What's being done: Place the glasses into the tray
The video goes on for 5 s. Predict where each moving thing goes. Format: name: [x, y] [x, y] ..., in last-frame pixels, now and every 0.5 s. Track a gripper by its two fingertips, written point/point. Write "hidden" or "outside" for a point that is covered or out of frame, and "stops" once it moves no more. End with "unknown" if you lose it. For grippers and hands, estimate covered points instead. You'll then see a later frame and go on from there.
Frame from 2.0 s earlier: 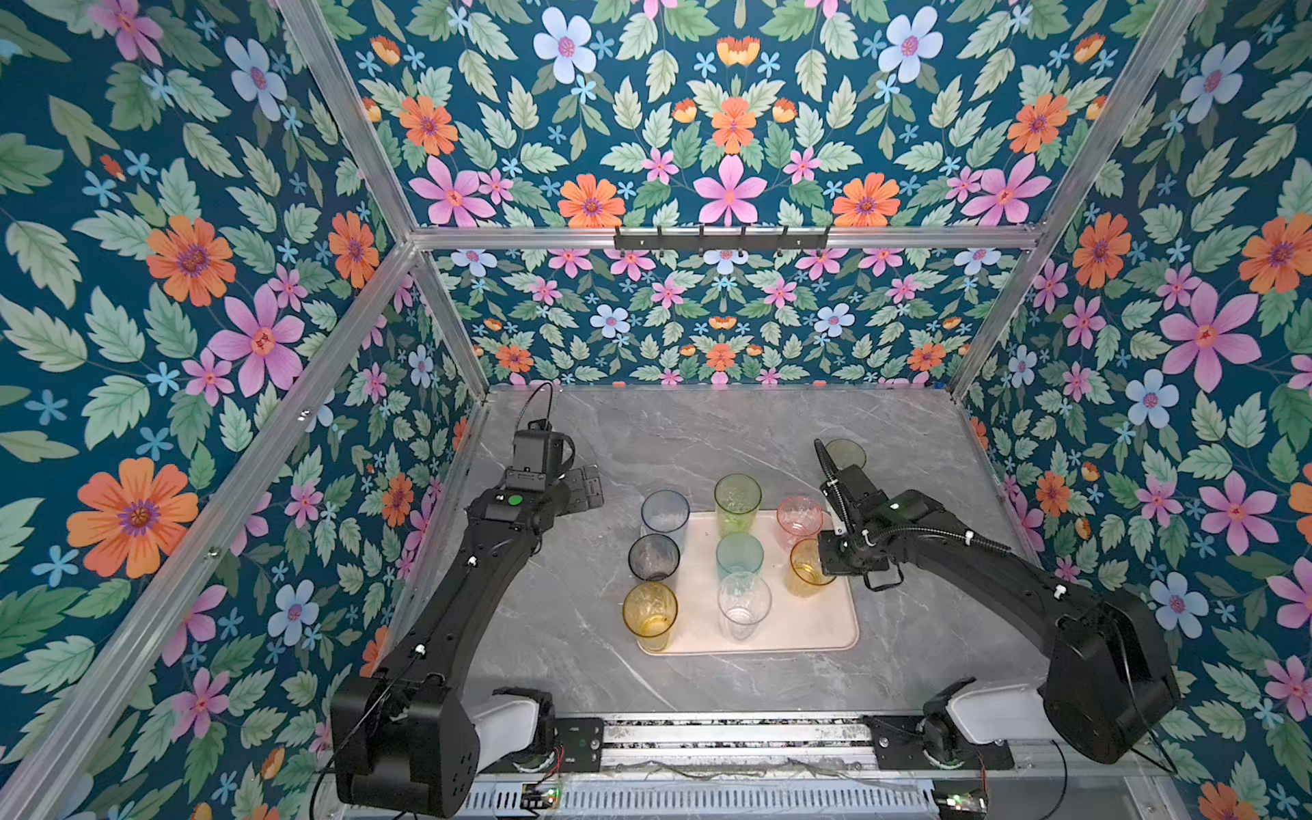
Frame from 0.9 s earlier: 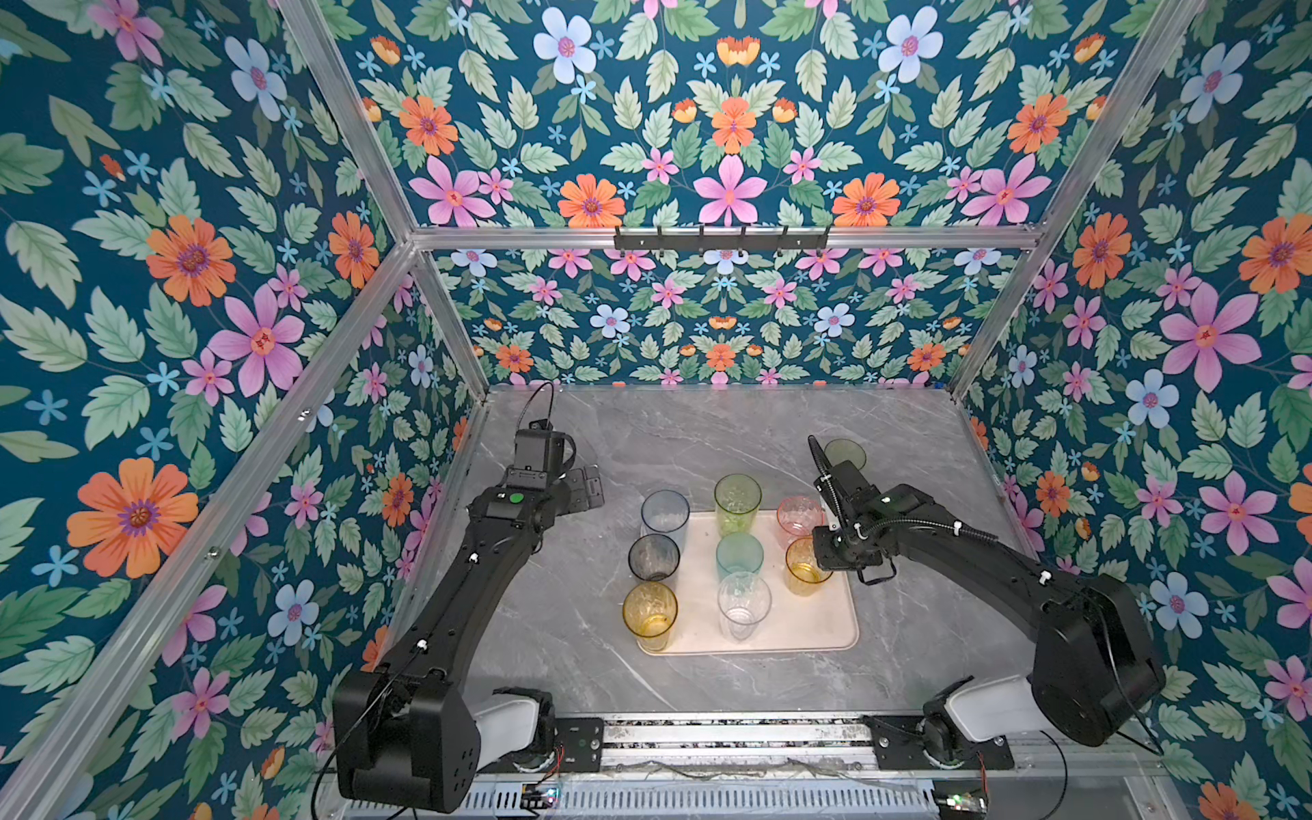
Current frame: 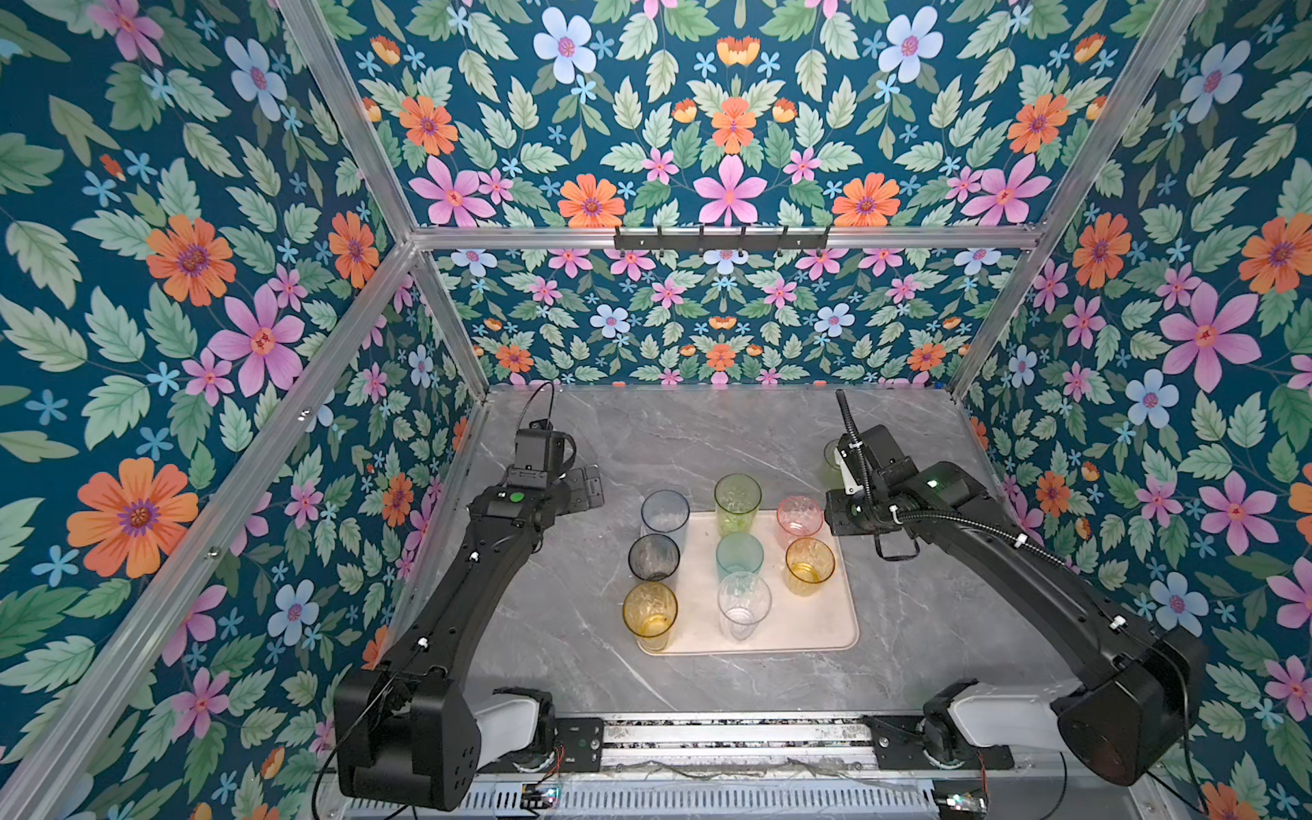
right gripper: [830, 523]/[838, 506] [847, 480]/[855, 465] [860, 454]/[870, 442] [855, 452]/[867, 441] [853, 454]/[865, 445] [851, 457]/[863, 449] [849, 459]/[861, 451] [849, 459]/[857, 453] [847, 459]/[853, 455] [852, 452]/[858, 447] [862, 445]/[868, 441]

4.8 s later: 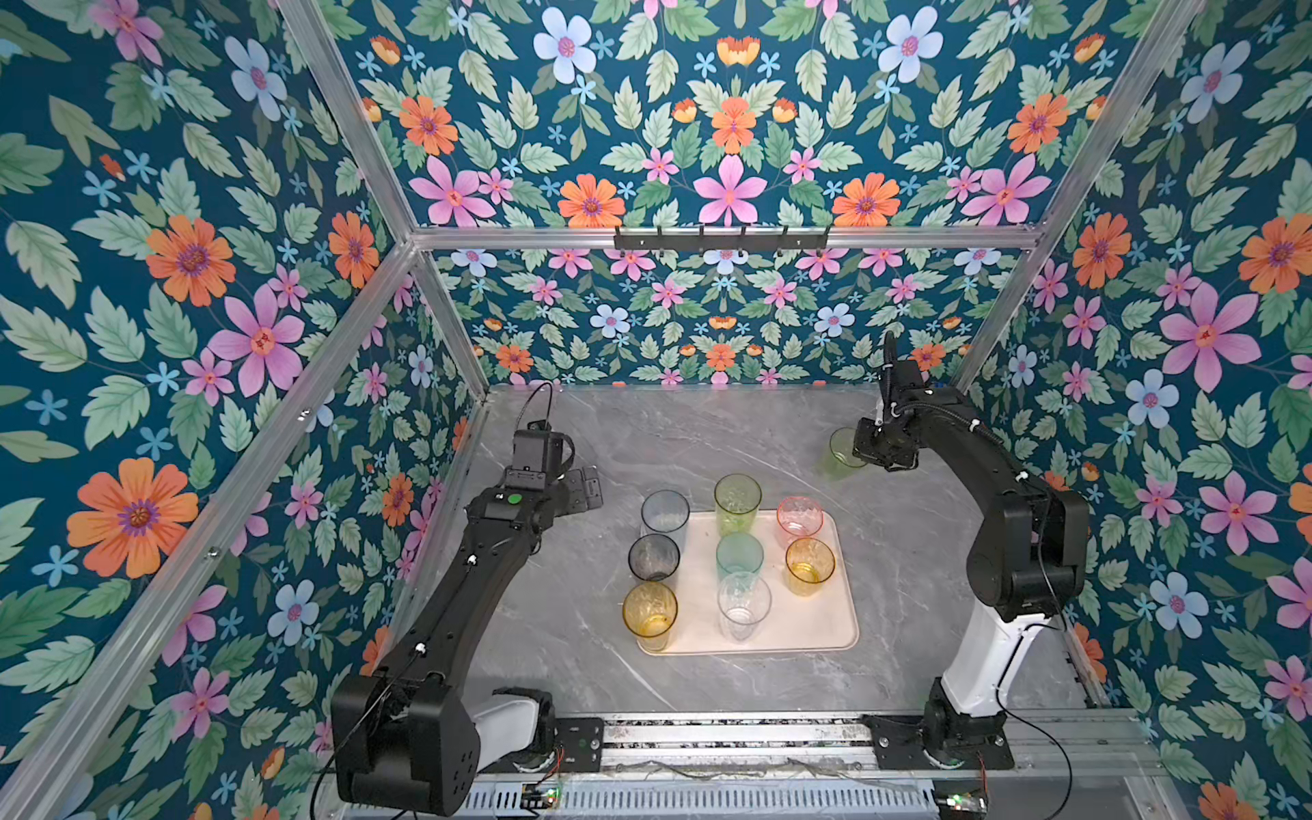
short green glass: [847, 453] [862, 449] [871, 460] [861, 505] [862, 556] [857, 589] [846, 608] [836, 616] [830, 622] stops
right gripper: [855, 447]/[861, 443] [872, 444]/[879, 440] [885, 456]/[891, 451] [882, 501]/[886, 495] [881, 552]/[885, 546] [877, 583]/[881, 576] [863, 603]/[867, 597] [851, 614]/[856, 608] [841, 622]/[847, 616] [835, 623]/[841, 616] [830, 621]/[836, 615]

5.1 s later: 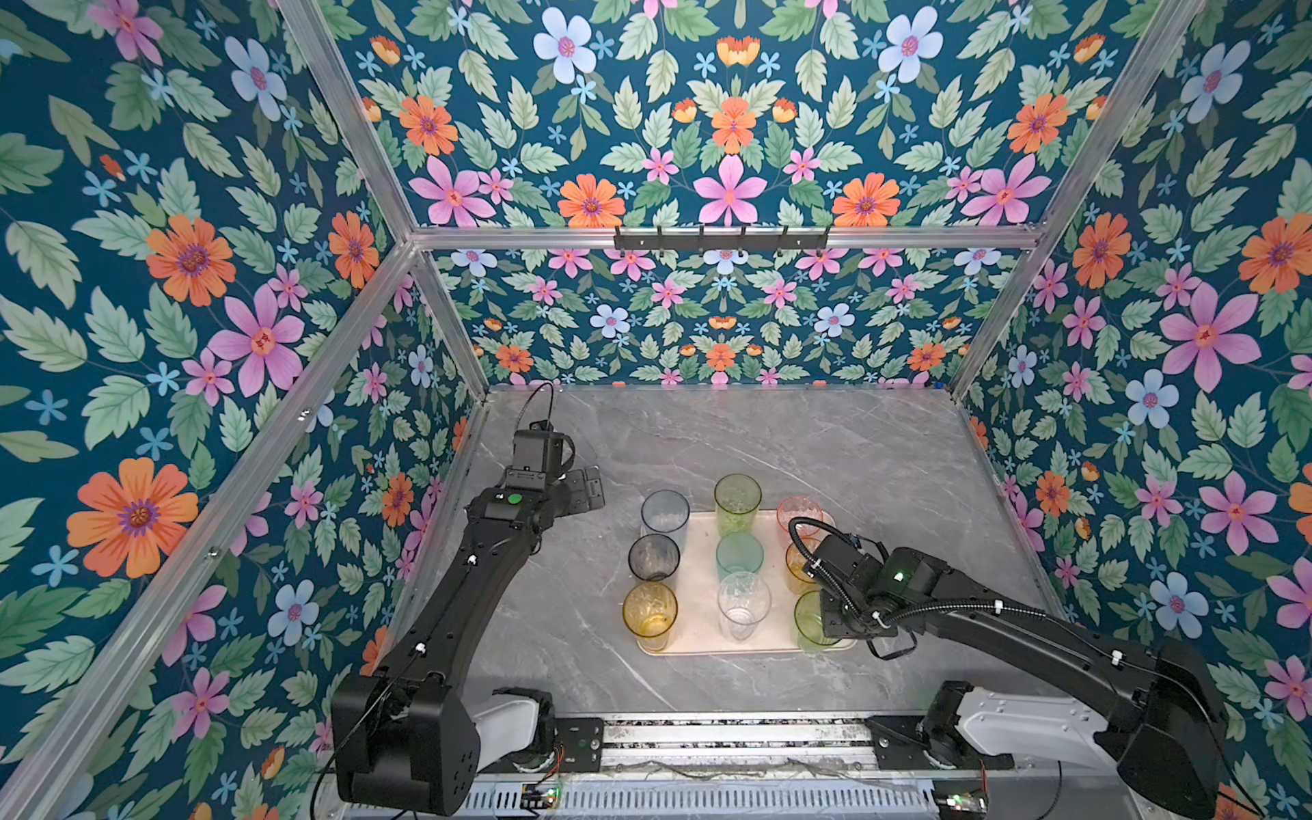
left gripper: [523, 492]/[599, 488] [523, 492]/[599, 488] [523, 492]/[599, 488] [523, 492]/[599, 488] [523, 492]/[599, 488] [523, 492]/[599, 488] [523, 492]/[599, 488] [522, 490]/[599, 485] [507, 488]/[591, 475] [484, 504]/[570, 480] [480, 518]/[559, 499]
right gripper: [830, 621]/[836, 615] [829, 618]/[835, 612] [826, 615]/[832, 609] [824, 614]/[830, 608] [821, 613]/[828, 605] [818, 610]/[828, 597] [825, 587]/[835, 571] [844, 546]/[855, 526] [864, 508]/[894, 486] [885, 498]/[941, 484] [894, 506]/[955, 501]

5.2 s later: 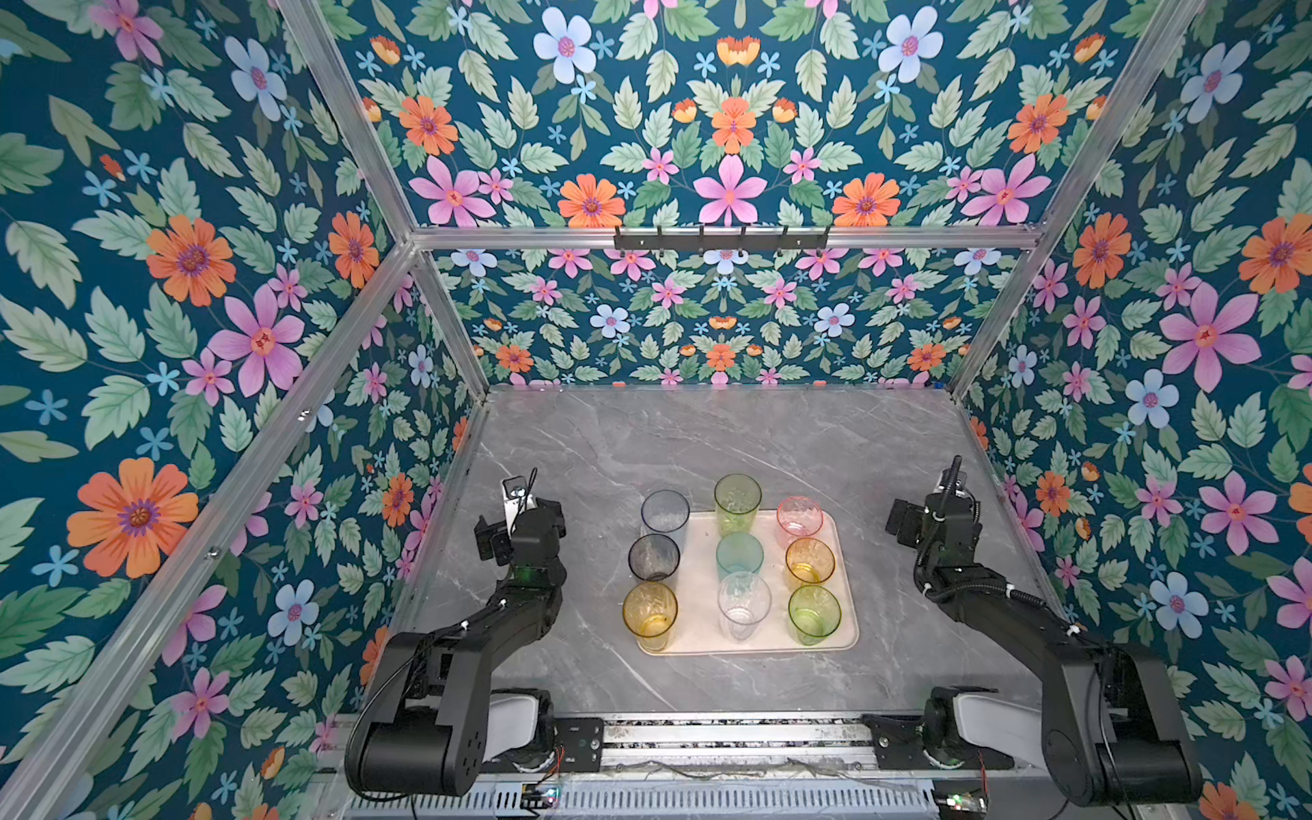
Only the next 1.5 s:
left gripper: [482, 521]/[558, 506] [498, 515]/[558, 499] [505, 505]/[563, 491] [506, 502]/[564, 490]

